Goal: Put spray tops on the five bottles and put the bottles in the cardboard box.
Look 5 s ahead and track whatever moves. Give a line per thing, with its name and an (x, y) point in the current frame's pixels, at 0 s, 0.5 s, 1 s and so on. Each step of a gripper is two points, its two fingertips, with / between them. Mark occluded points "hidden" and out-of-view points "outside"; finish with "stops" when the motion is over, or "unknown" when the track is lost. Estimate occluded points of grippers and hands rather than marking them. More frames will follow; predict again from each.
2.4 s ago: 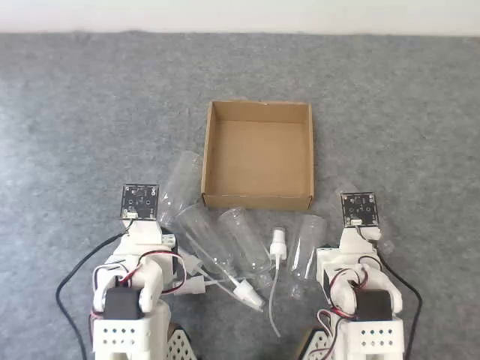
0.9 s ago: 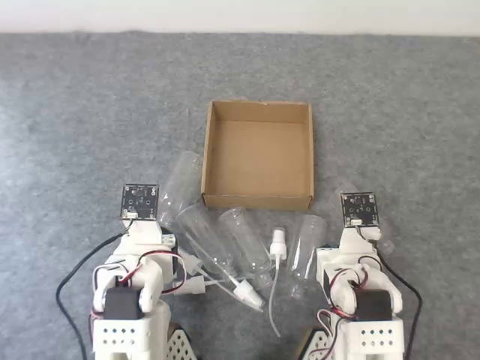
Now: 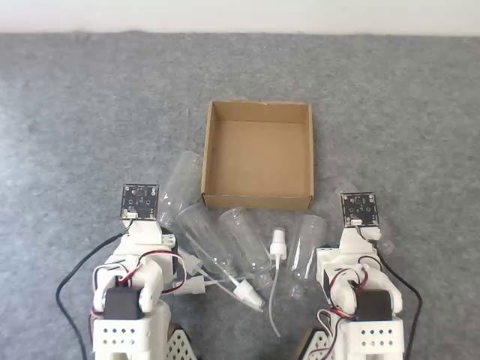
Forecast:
right gripper: (335, 254)/(346, 254) (335, 254)/(345, 254) (329, 254)/(340, 253) (346, 228)/(357, 229) (365, 197)/(377, 200) (365, 191)/(377, 192) (362, 200)/(380, 196) (355, 212)/(382, 200) (347, 214)/(380, 195) (342, 217)/(379, 194) (345, 220)/(379, 198)

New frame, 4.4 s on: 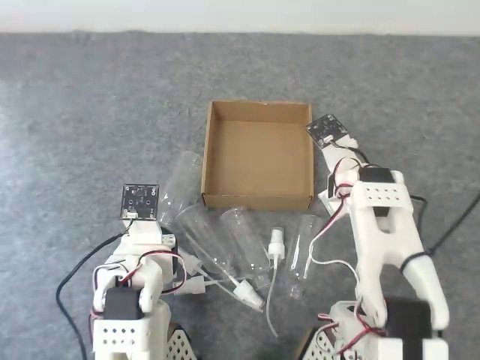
clear plastic bottle: (360, 212) (361, 212) (365, 211) (372, 208) (375, 205) (371, 204) (365, 201) (372, 208) (375, 220) stops
right gripper: (341, 217)/(379, 193) (344, 220)/(379, 197) (349, 220)/(381, 200) (356, 213)/(389, 202) (359, 202)/(393, 206) (359, 192)/(389, 211) (365, 182)/(383, 210) (380, 189)/(387, 222) (382, 201)/(387, 239) (384, 203)/(400, 257) (387, 207)/(412, 269)

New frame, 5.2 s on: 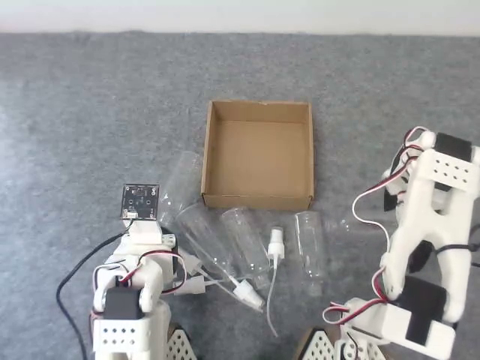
clear plastic bottle: (372, 220) (372, 220) (372, 220) (372, 220) (372, 220) (372, 220) (372, 220) (372, 220) (372, 223) (371, 228) (366, 232)
right gripper: (386, 210)/(413, 272) (383, 219)/(438, 256) (380, 226)/(444, 232) (373, 238)/(425, 214) (361, 250)/(392, 204) (359, 251)/(380, 201) (358, 253)/(377, 204) (356, 249)/(376, 205) (359, 244)/(382, 208) (358, 242)/(384, 215) (353, 244)/(380, 220)

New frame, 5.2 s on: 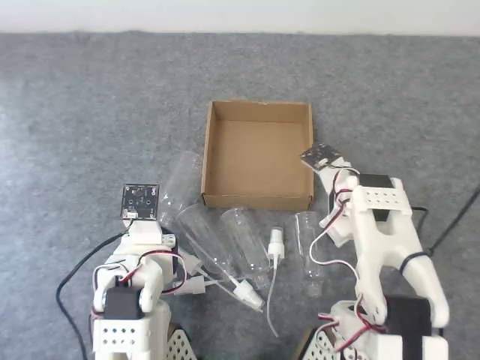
clear plastic bottle: (362, 233) (363, 234) (364, 235) (366, 241) (371, 243) (372, 235) (351, 223) (324, 207) (306, 192) (297, 187) (296, 187)
right gripper: (349, 245)/(376, 220) (351, 246)/(375, 220) (352, 248)/(375, 221) (352, 253)/(377, 226) (352, 252)/(380, 225) (351, 240)/(382, 215) (322, 216)/(357, 197) (290, 191)/(329, 175) (274, 174)/(312, 157) (267, 174)/(303, 155) (269, 174)/(304, 156)

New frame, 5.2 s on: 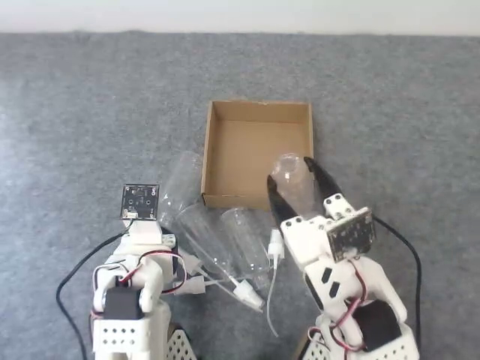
clear plastic bottle: (295, 187) (327, 175) (335, 172) stops
clear plastic bottle: (208, 241) (208, 241) (208, 241) (208, 241) (208, 241) (208, 241) (208, 241) (213, 240) (217, 239) (219, 237) (217, 236)
white spray top with tube: (201, 272) (201, 272) (201, 272) (201, 272) (201, 272) (201, 272) (201, 272) (200, 276) (198, 280) (194, 284) (190, 276)
white spray top with tube: (204, 283) (204, 283) (204, 283) (204, 283) (204, 283) (204, 283) (204, 283) (206, 290) (208, 296) (201, 298) (197, 298)
left gripper: (150, 244)/(160, 244) (147, 227)/(157, 227) (127, 204)/(138, 204) (135, 211)/(145, 213) (140, 227)/(151, 228) (152, 241)/(171, 241) (160, 247)/(185, 243) (163, 253)/(190, 248) (167, 259)/(194, 254) (173, 257)/(191, 253) (173, 246)/(187, 243)
right gripper: (269, 175)/(305, 157) (303, 155)/(339, 149) (314, 150)/(350, 146) stops

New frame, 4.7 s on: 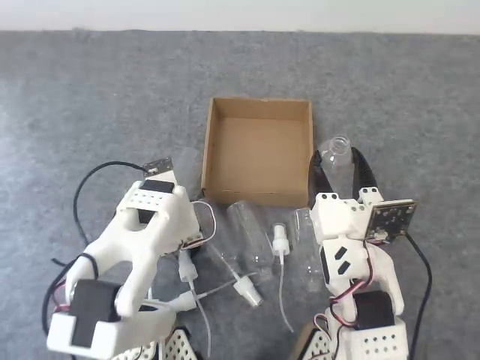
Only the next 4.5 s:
clear plastic bottle: (337, 172) (337, 172) (334, 172) (333, 173) (333, 173) (329, 174) (320, 174) (304, 181) (289, 191) (285, 192)
white spray top with tube: (192, 285) (188, 270) (186, 252) (186, 234) (188, 206) (189, 163) (186, 120) (199, 81) (236, 85) (235, 104)
left gripper: (175, 255)/(190, 252) (172, 241)/(186, 238) (168, 223)/(183, 219) (165, 206)/(180, 200) (162, 178)/(177, 171) (158, 131)/(173, 123) (150, 83)/(167, 76) (158, 41)/(177, 36) (197, 41)/(221, 40) (194, 63)/(216, 63)
right gripper: (317, 150)/(353, 147) (317, 150)/(353, 147) (314, 151)/(349, 147) (312, 151)/(348, 148) (313, 151)/(348, 148) (308, 153)/(343, 148) (297, 156)/(332, 148) (282, 164)/(317, 153) (265, 175)/(298, 161) (262, 178)/(294, 162)

